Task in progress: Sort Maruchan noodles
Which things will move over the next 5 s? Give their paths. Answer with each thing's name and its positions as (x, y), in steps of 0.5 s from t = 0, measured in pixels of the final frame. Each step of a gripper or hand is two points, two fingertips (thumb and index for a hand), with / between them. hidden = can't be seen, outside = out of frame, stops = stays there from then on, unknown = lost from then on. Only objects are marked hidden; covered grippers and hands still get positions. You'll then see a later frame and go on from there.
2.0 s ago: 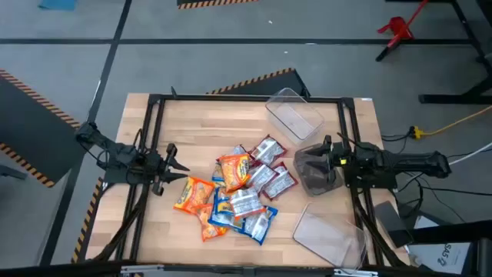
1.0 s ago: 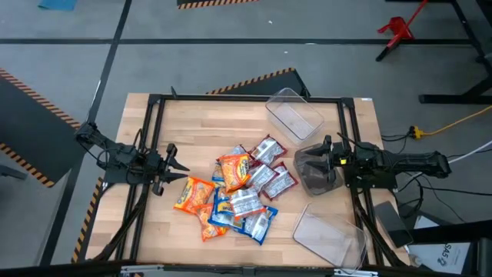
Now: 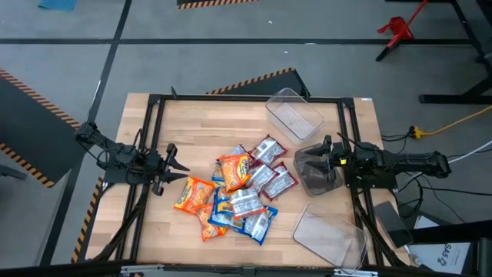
robot's left gripper: (190, 172)/(189, 176) (190, 172)/(189, 176) (189, 170)/(187, 174) (183, 162)/(181, 166) (180, 157)/(178, 161) (176, 137)/(175, 141) (179, 135)/(178, 139) (205, 147)/(206, 157) (200, 157)/(206, 164) (187, 168)/(194, 175) (182, 179)/(191, 185)
robot's right gripper: (307, 162)/(306, 153) (307, 162)/(306, 153) (307, 162)/(306, 153) (309, 159)/(307, 151) (313, 152)/(311, 146) (317, 148)/(316, 140) (326, 134)/(330, 126) (316, 136)/(320, 127) (311, 142)/(314, 133) (310, 143)/(313, 134) (307, 150)/(312, 135)

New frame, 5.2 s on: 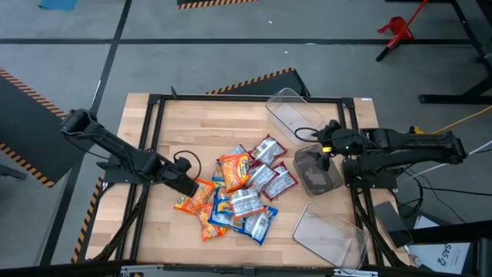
orange noodle packet: (194, 196) (196, 198) (196, 195) (223, 189) (251, 183) (278, 176) (312, 191) (323, 207) (321, 215) (314, 226) (315, 226)
robot's left gripper: (186, 184)/(195, 189) (192, 191)/(200, 194) (196, 191)/(197, 191) (208, 182)/(208, 182) (229, 160)/(229, 160) (280, 169)/(280, 169) (313, 188)/(313, 188) (327, 208)/(327, 208) (321, 209)/(321, 210) (317, 222)/(317, 223) (317, 224)/(317, 227)
robot's right gripper: (305, 152)/(311, 136) (302, 157)/(307, 141) (302, 156)/(307, 140) (299, 156)/(304, 139) (300, 137)/(310, 122) (314, 120)/(329, 107) (338, 108)/(354, 100) (337, 113)/(352, 105) (335, 115)/(350, 107) (331, 120)/(344, 111) (330, 125)/(342, 116)

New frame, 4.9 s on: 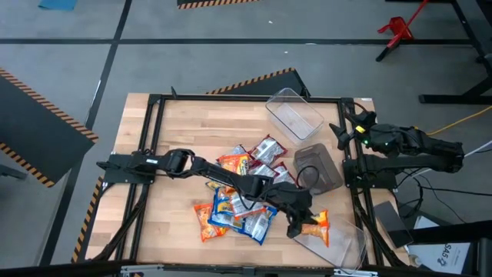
orange noodle packet: (234, 171) (234, 171) (234, 171) (234, 171) (235, 171) (235, 172) (236, 174) (237, 173) (245, 167) (259, 162) (276, 179)
human hand: outside outside outside outside outside outside (398, 74)/(402, 79) (316, 46)/(321, 51) (187, 8)/(194, 13) (152, 11)/(159, 15) outside
robot's left gripper: (317, 223)/(317, 224) (318, 215)/(317, 223) (259, 162)/(258, 170) (232, 153)/(234, 160) (223, 147)/(228, 155) (223, 157)/(228, 165) (225, 165)/(228, 170) (228, 167)/(228, 168) (238, 157)/(238, 157) (253, 159)/(254, 159) (271, 178)/(271, 179)

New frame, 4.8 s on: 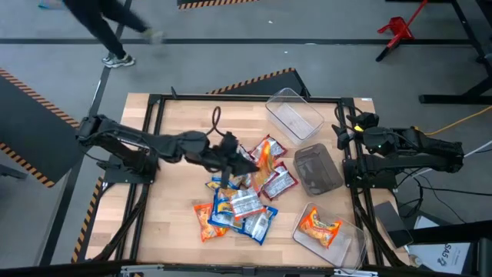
orange noodle packet: (263, 166) (295, 197) (326, 212) (334, 219) (331, 222) (327, 237) (326, 249) stops
robot's left gripper: (261, 169)/(261, 169) (294, 199)/(294, 199) (325, 216)/(325, 216) (334, 221)/(334, 221) (330, 222)/(330, 222) (329, 224)/(330, 228) (305, 225)/(305, 226) (296, 203)/(287, 203) (301, 164)/(294, 173) (250, 137)/(252, 145) (245, 192)/(243, 200)

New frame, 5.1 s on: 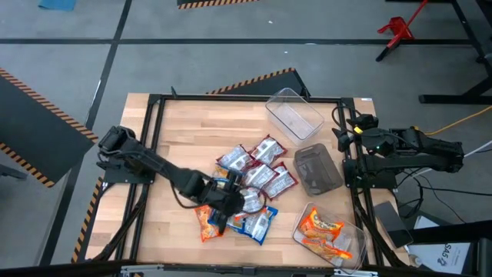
orange and white noodle packet: (246, 202) (246, 202) (246, 202) (247, 202) (251, 201) (268, 197) (300, 207) (319, 213) (333, 222) (341, 229) (336, 233)
robot's left gripper: (243, 197)/(240, 204) (237, 214)/(231, 221) (243, 212)/(235, 220) (248, 203)/(241, 212) (249, 203)/(248, 204) (265, 196)/(265, 196) (298, 196)/(298, 196) (316, 202)/(316, 202) (327, 209)/(327, 209) (337, 218)/(337, 218) (336, 220)/(336, 221)

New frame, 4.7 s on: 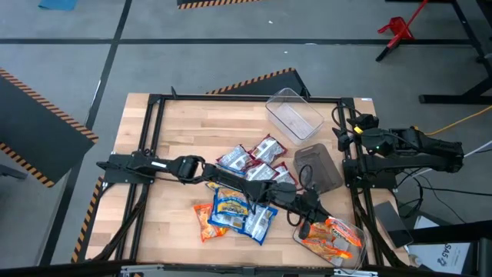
orange and white noodle packet: (343, 232) (331, 233) (319, 235) stops
orange noodle packet: (211, 221) (211, 221) (211, 221) (211, 221) (211, 221) (211, 221) (211, 221) (211, 221) (213, 228) (218, 230) (224, 231)
blue and white noodle packet: (228, 216) (228, 216) (228, 216) (228, 216) (228, 216) (228, 216) (228, 216) (228, 216) (229, 217) (235, 214) (241, 210)
robot's left gripper: (336, 220)/(336, 220) (336, 222)/(335, 225) (335, 222)/(333, 226) (290, 216)/(289, 218) (224, 200)/(224, 204) (199, 196)/(202, 201) (197, 196)/(201, 203) (201, 202)/(205, 208) (205, 213)/(208, 219) (210, 223)/(211, 223) (227, 220)/(227, 220)

